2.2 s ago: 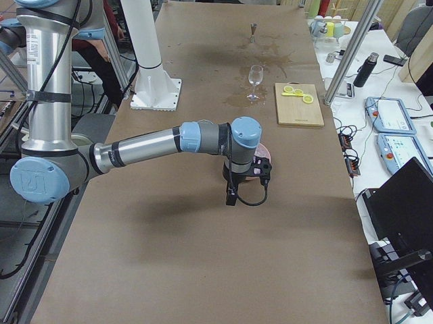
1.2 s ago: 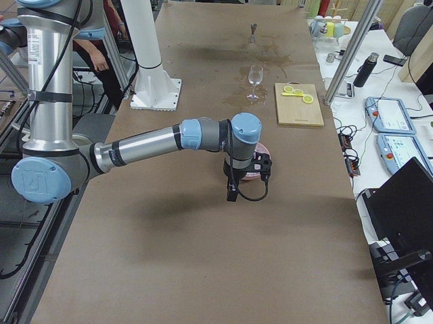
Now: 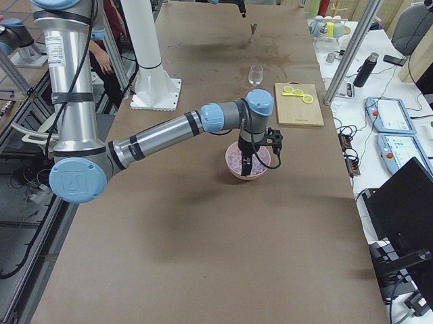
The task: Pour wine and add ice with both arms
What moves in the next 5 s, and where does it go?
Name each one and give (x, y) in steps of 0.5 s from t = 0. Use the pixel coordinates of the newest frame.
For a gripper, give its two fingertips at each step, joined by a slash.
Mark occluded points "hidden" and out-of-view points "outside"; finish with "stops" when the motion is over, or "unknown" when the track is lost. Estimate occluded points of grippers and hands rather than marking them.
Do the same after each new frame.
robot's left gripper: (244, 14)/(243, 18) (246, 22)/(245, 27) (249, 27)/(247, 32) (249, 30)/(248, 35) (249, 32)/(248, 36) (251, 31)/(250, 35) (250, 33)/(249, 37) stops
robot's right gripper: (244, 156)/(244, 175) (245, 147)/(245, 164) (258, 141)/(258, 157) (259, 146)/(260, 161) (260, 152)/(261, 165) (259, 155)/(259, 167) (257, 156)/(258, 168) (256, 157)/(256, 167) (256, 158)/(257, 166) (257, 160)/(257, 164) (257, 160)/(257, 162)

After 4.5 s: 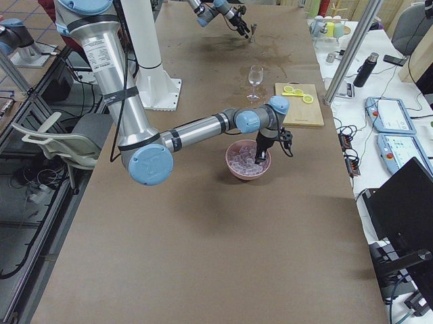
robot's right gripper: (257, 160)/(257, 164) (257, 159)/(257, 162) (258, 154)/(258, 163) (255, 153)/(255, 163) (251, 156)/(251, 165) (250, 160)/(250, 164) (250, 159)/(250, 163) (249, 154)/(249, 158) (249, 154)/(249, 158) (251, 153)/(251, 157) (253, 152)/(253, 157)

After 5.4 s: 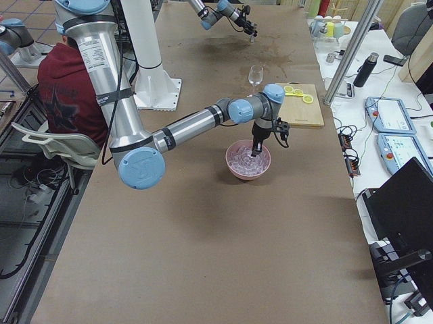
steel jigger: (253, 32) (254, 32) (254, 32) (255, 31) (259, 31) (268, 32) (276, 33) (281, 33) (282, 36) (280, 39) (278, 42)
clear ice cube: (252, 155) (253, 155) (254, 154) (255, 154) (255, 153) (255, 151) (256, 150) (256, 149) stops
robot's left gripper: (256, 33)/(256, 36) (256, 34)/(256, 36) (256, 34)/(256, 36) (256, 34)/(256, 35) (259, 33)/(259, 34) (270, 33)/(270, 34) (280, 35)/(280, 36) (285, 34)/(285, 35) (284, 41)/(283, 42) (282, 45)/(281, 46) (281, 46)/(280, 48)
robot's right gripper: (254, 152)/(254, 156) (255, 151)/(255, 156) (256, 151)/(256, 155) (256, 151)/(256, 156) (257, 150)/(257, 155) (258, 149)/(258, 153) (259, 147)/(259, 152) (259, 147)/(259, 151) (259, 146)/(259, 150) stops

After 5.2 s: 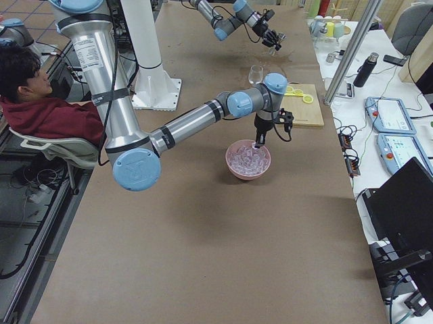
steel jigger: (277, 44) (272, 47) (268, 50) (264, 53) (262, 55) (260, 56) stops
robot's left gripper: (280, 47)/(279, 49) (275, 51)/(273, 53) (272, 51)/(270, 53) (268, 55)/(266, 57) (265, 57)/(263, 60) stops

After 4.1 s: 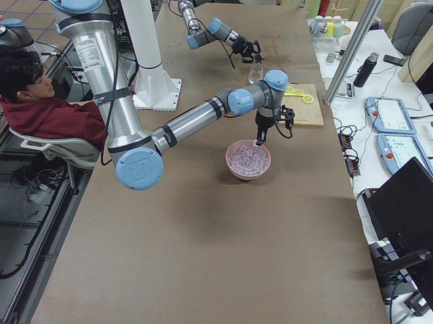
clear ice cube: (256, 143) (257, 143) (257, 143) (257, 142) (257, 141) (259, 137) (261, 133) (262, 128) (264, 122) (265, 113) (269, 102)
robot's left gripper: (264, 59)/(262, 62) (264, 59)/(262, 62) (264, 58)/(262, 61) (264, 58)/(262, 61) (264, 57)/(262, 60) (264, 56)/(262, 59) (264, 55)/(262, 58) (265, 53)/(263, 56) (264, 52)/(263, 54) (264, 49)/(262, 52) (265, 42)/(263, 46)
robot's right gripper: (259, 140)/(259, 145) (259, 141)/(259, 146) (259, 141)/(259, 145) (259, 140)/(259, 144) (260, 139)/(260, 143) (261, 136)/(261, 141) (264, 130)/(264, 134) (265, 127)/(265, 131) (267, 119)/(267, 124) (268, 112)/(268, 116) (271, 101)/(271, 105)

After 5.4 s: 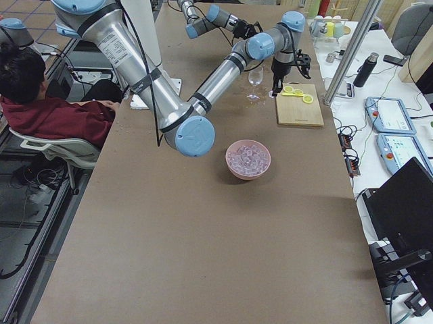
clear ice cube: (271, 94) (274, 85) (268, 75) (261, 65) (259, 62) (259, 63) (260, 64) (260, 65) (258, 73) (256, 78) (255, 80)
robot's left gripper: (267, 40)/(265, 44) (268, 40)/(266, 43) (268, 37)/(267, 40) (268, 35)/(268, 37) stops
robot's right gripper: (274, 92)/(274, 96) (276, 83)/(277, 86) (271, 72)/(271, 76) (263, 61)/(263, 64) (258, 60)/(258, 63) (260, 61)/(261, 64) (261, 62)/(262, 65) (261, 63)/(262, 66) (259, 64)/(260, 67) (259, 62)/(260, 68) (266, 61)/(268, 69)

